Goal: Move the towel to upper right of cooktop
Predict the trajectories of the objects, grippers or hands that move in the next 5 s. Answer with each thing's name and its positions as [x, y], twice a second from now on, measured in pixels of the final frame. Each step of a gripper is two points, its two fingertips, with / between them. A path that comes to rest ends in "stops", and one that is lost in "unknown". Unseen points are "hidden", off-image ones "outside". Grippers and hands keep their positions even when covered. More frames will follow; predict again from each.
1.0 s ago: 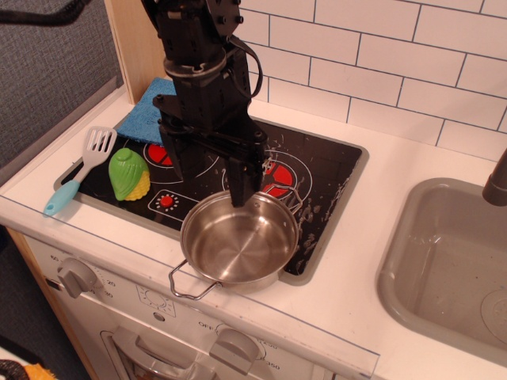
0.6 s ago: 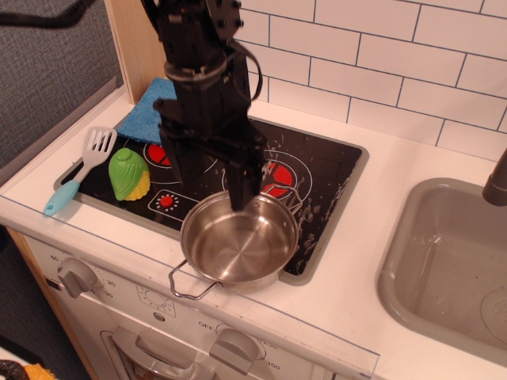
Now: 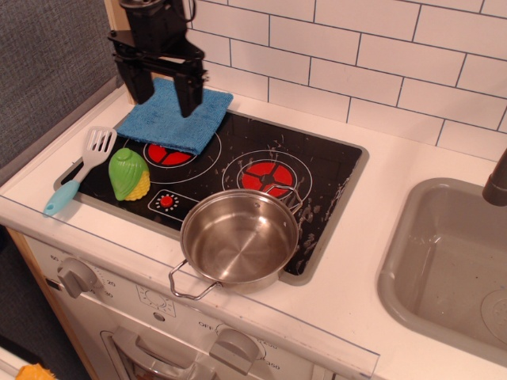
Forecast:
blue towel: [175, 116] [175, 116] [188, 121] [234, 137] [337, 168] [345, 169] stops
black gripper: [141, 103]/[186, 116] [139, 106]/[181, 117] [159, 120]/[200, 131] [205, 133]/[248, 147] [307, 160]/[355, 178] [309, 156]/[360, 175] [311, 126]/[368, 146] [307, 131]/[364, 151] stops

